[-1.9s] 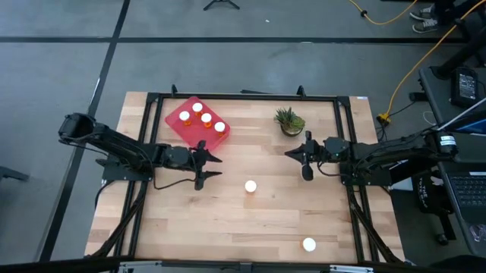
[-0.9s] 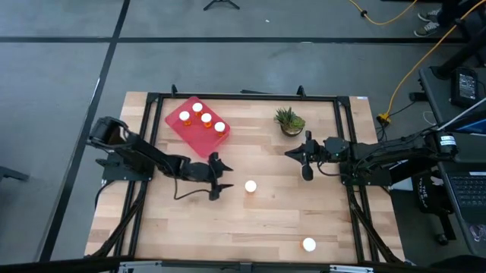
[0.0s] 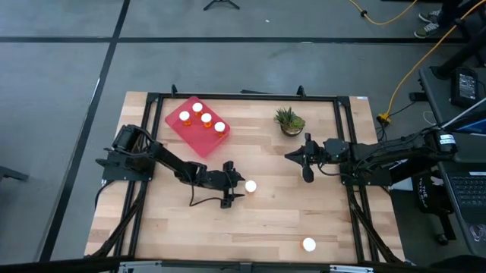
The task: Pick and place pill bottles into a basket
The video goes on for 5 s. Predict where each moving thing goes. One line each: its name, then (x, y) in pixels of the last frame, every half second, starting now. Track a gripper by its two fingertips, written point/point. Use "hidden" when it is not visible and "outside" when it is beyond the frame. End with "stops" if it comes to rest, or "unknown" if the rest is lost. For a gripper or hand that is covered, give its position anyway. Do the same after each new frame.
orange pill bottle with white cap: (251, 187) (251, 187) (251, 187) (251, 187) (251, 187) (251, 187) (251, 187) (245, 182) (232, 171) (218, 159) (208, 146)
robot's left gripper: (245, 181)/(245, 195) (247, 178)/(247, 192) (250, 179)/(249, 193) (254, 181)/(253, 195) (252, 180)/(252, 194) (253, 181)/(252, 192) (253, 182)/(252, 192) (248, 178)/(247, 188) (234, 165)/(233, 176) (220, 154)/(220, 164) (212, 137)/(215, 147)

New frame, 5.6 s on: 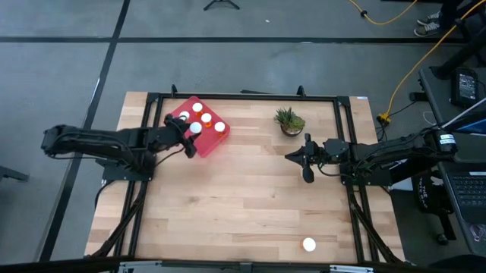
robot's left gripper: (195, 125)/(201, 133) (190, 122)/(196, 129) (192, 120)/(198, 126) (191, 120)/(197, 126) (193, 120)/(200, 126) (193, 121)/(199, 126) (194, 122)/(200, 127) (193, 120)/(201, 127) (193, 118)/(201, 126) (195, 115)/(203, 123) (210, 128)/(211, 133)

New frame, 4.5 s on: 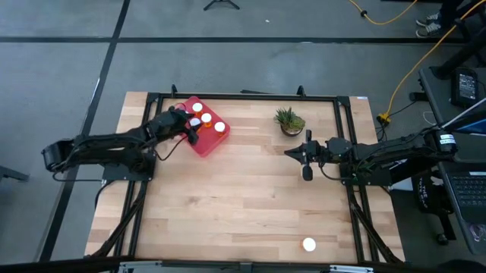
robot's left gripper: (195, 115)/(203, 123) (210, 128)/(211, 133) (211, 160)/(211, 161) (217, 181)/(217, 181) (220, 185)/(220, 185) (220, 186)/(220, 187) (221, 183)/(221, 183) stops
robot's right gripper: (284, 154)/(284, 153) (284, 153)/(284, 153) (285, 157)/(285, 156) (296, 174)/(296, 174) (308, 192)/(308, 192) (319, 216)/(319, 216) (329, 237)/(329, 237) (328, 241)/(327, 238) (330, 246)/(325, 233) (327, 247)/(323, 231) (318, 254)/(315, 237)

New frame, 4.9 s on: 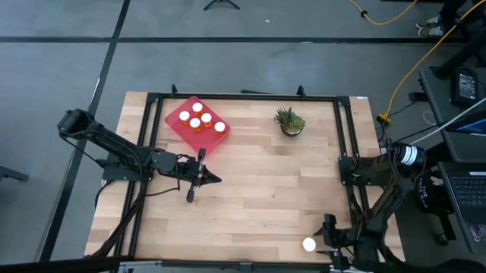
orange pill bottle with white cap: (308, 244) (308, 244) (308, 244) (308, 245) (308, 245) (306, 242) (302, 235) (295, 222) (286, 200) (276, 178) (268, 161)
robot's left gripper: (222, 180)/(222, 180) (222, 180)/(222, 180) (222, 180)/(222, 180) (222, 180)/(222, 180) (222, 180)/(222, 181) (222, 180)/(222, 181) (222, 180)/(222, 180) (222, 180)/(221, 181) (223, 174)/(222, 179) (222, 157)/(223, 171) (224, 143)/(228, 155)
robot's right gripper: (319, 253)/(315, 236) (314, 253)/(311, 237) (308, 253)/(305, 237) (307, 252)/(304, 238) (306, 251)/(304, 239) (307, 251)/(305, 240) (299, 245)/(297, 234) (292, 230)/(290, 219) (280, 204)/(278, 193) (268, 181)/(266, 170) (266, 168)/(264, 158)

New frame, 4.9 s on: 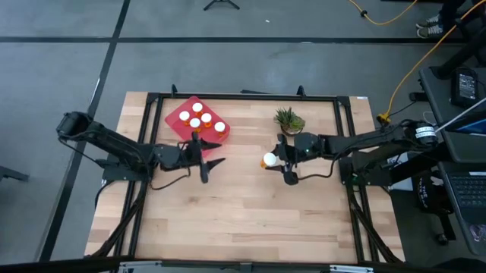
orange pill bottle with white cap: (268, 161) (268, 160) (267, 159) (267, 159) (267, 159) (267, 158) (267, 158) (262, 154) (247, 147) (231, 138) (215, 134)
robot's left gripper: (222, 146)/(225, 158) (244, 143)/(246, 155) (259, 148)/(259, 161) (261, 150)/(262, 163) (269, 150)/(270, 163) (269, 151)/(269, 163) (269, 153)/(269, 163) (264, 148)/(264, 158) (256, 143)/(256, 153) (233, 130)/(236, 140) (214, 128)/(219, 136)
robot's right gripper: (266, 169)/(264, 159) (265, 167)/(263, 158) (265, 166)/(263, 156) (265, 166)/(263, 156) (265, 166)/(263, 156) (265, 166)/(263, 156) (265, 166)/(263, 156) (267, 163)/(266, 152) (272, 161)/(271, 151) (278, 158)/(278, 157) (281, 158)/(281, 158)

